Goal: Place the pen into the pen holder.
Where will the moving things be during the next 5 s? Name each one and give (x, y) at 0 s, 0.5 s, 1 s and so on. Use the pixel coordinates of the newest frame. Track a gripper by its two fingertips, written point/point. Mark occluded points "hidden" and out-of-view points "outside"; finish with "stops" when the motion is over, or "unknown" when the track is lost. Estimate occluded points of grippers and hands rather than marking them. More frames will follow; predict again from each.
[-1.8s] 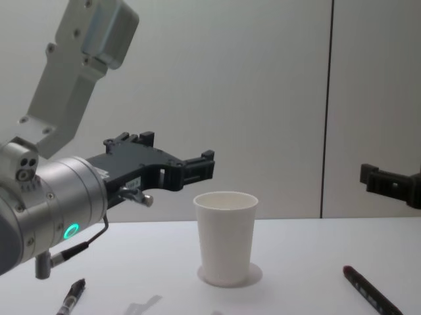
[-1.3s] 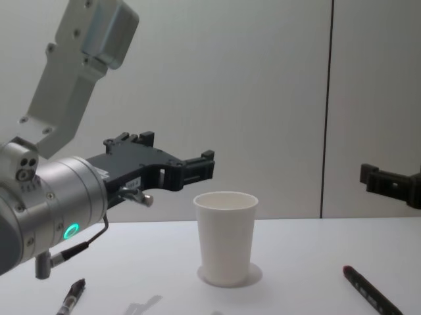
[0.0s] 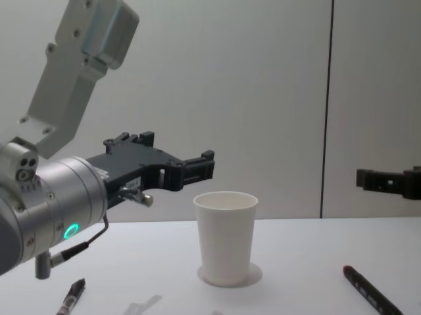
black marker with red ends: (376, 297) (376, 297) (376, 297) (376, 297) (376, 297) (376, 297) (376, 297) (376, 297) (376, 297) (381, 296) (386, 288)
right gripper: (360, 178)/(418, 174) (353, 195)/(408, 192) (343, 207)/(399, 205) (339, 221)/(395, 221) (338, 237)/(393, 238) (338, 250)/(391, 251) (335, 257)/(384, 256) (340, 263)/(375, 263) (345, 270)/(366, 269) (348, 272)/(361, 270) (349, 264)/(358, 262)

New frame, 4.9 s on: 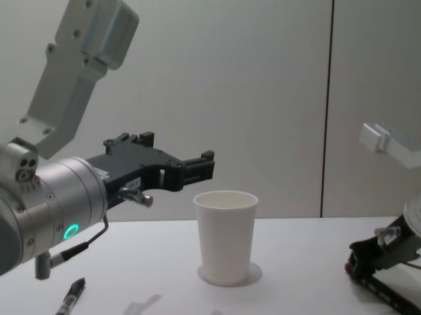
black marker with red ends: (387, 295) (380, 263) (372, 230) (366, 197) (355, 165) (325, 138) (295, 117) (267, 113) (245, 114) (227, 160) (213, 223)
right gripper: (351, 271)/(360, 269) (343, 235)/(352, 233) (338, 199)/(346, 197) (335, 164)/(344, 161) (328, 130)/(338, 128) (305, 103)/(315, 99) (281, 80)/(292, 75) (256, 77)/(269, 72) (236, 77)/(249, 73) (222, 81)/(242, 79) (214, 85)/(248, 85)

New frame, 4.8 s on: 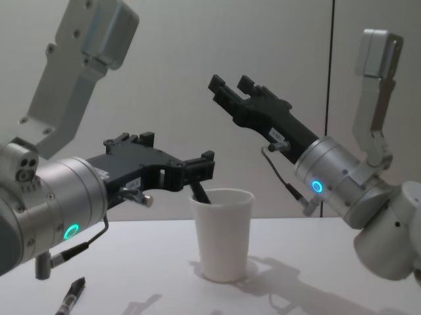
left gripper: (149, 138)/(209, 158) (149, 138)/(209, 158) (149, 138)/(209, 158) (149, 138)/(209, 158) (149, 138)/(209, 158) (149, 138)/(209, 158) (147, 140)/(207, 159) (146, 141)/(206, 160) (131, 157)/(192, 174) (108, 182)/(170, 198) (83, 213)/(146, 226)
right gripper: (214, 82)/(243, 83) (213, 89)/(255, 89) (236, 101)/(276, 100) (256, 113)/(296, 112) (278, 132)/(319, 130) (306, 158)/(348, 154) (316, 169)/(359, 163) (326, 179)/(370, 172) (331, 184)/(375, 176) stops

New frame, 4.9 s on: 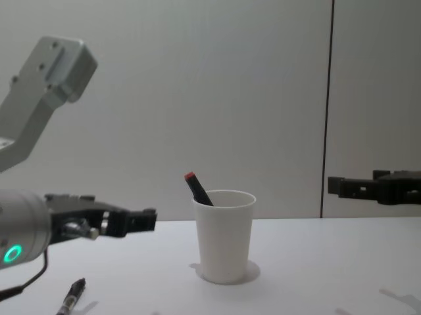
left gripper: (89, 203)/(151, 217) (59, 251)/(123, 263) (54, 249)/(118, 262) (45, 252)/(109, 266) (43, 267)/(108, 279) (41, 282)/(106, 292) (38, 289)/(104, 297) (32, 295)/(94, 302) (49, 306)/(76, 310) (57, 311)/(69, 314) (57, 305)/(66, 307)

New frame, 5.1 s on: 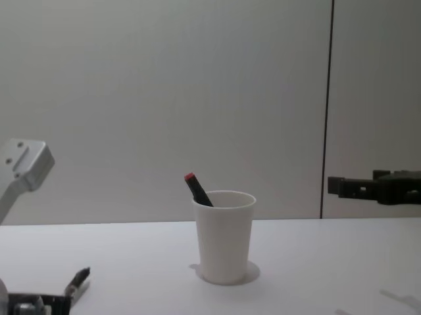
black and clear ballpoint pen: (62, 300) (62, 252) (69, 196) (109, 158) (149, 121) (186, 102) (220, 113) (254, 123) (271, 130) (278, 136) (285, 141)
left gripper: (56, 303)/(66, 305) (55, 256)/(66, 259) (60, 198)/(72, 201) (98, 160)/(110, 164) (135, 122)/(148, 126) (171, 103)/(183, 108) (204, 112)/(215, 118) (237, 121)/(248, 128) (254, 128)/(265, 136) (261, 134)/(271, 142) (268, 139)/(278, 148)

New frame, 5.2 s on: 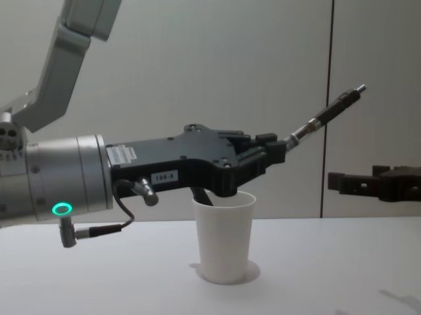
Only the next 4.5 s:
right gripper: (332, 181)/(376, 173) (347, 172)/(389, 163) (370, 169)/(407, 158) (389, 160)/(419, 153) (395, 135)/(420, 144) (377, 115)/(409, 136) (348, 108)/(383, 136) (328, 103)/(364, 134) (320, 96)/(352, 126) (324, 91)/(339, 108)

